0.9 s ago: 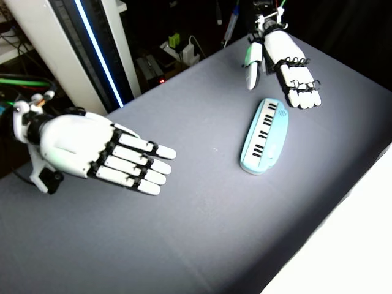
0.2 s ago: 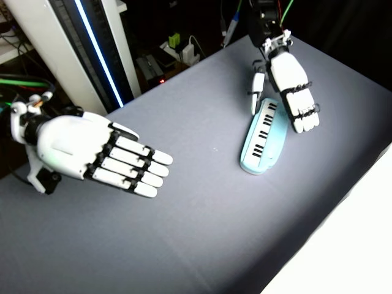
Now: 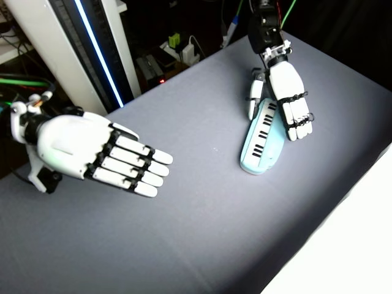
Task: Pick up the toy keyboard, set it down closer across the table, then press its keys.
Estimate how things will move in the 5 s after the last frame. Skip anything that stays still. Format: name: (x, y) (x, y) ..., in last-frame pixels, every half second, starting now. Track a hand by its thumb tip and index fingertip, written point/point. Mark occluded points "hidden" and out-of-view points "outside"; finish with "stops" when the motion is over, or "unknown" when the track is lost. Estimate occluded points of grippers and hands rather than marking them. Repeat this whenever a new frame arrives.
light blue toy keyboard: (265, 136) (263, 138) (263, 138) (263, 137) (252, 136) (222, 145) (193, 167) stops
left robot hand: (138, 138)/(171, 160) (137, 137)/(170, 161) (137, 138)/(170, 162) (136, 139)/(169, 163) (135, 137)/(167, 161) (133, 131)/(166, 150) (131, 129)/(164, 148) (129, 128)/(161, 147) (127, 129)/(158, 148) (132, 132)/(164, 154) (142, 136)/(175, 164)
right robot hand: (251, 119)/(293, 140) (244, 122)/(288, 146) (246, 122)/(289, 146) (247, 121)/(286, 143) (239, 120)/(273, 143) (216, 126)/(244, 151) (193, 144)/(210, 173) (189, 143)/(200, 178) (204, 119)/(236, 153) (221, 104)/(266, 130) (237, 97)/(286, 114)

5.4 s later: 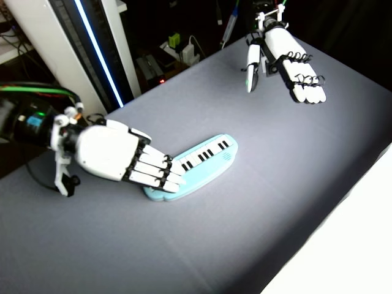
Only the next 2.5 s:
left robot hand: (150, 140)/(184, 171) (145, 142)/(176, 173) (141, 144)/(168, 176) (134, 137)/(163, 163) (98, 108)/(138, 124) (52, 83)/(100, 97)
right robot hand: (249, 91)/(301, 101) (250, 91)/(302, 100) (251, 90)/(302, 99) (251, 86)/(303, 92) (252, 65)/(313, 62) (254, 42)/(328, 32)

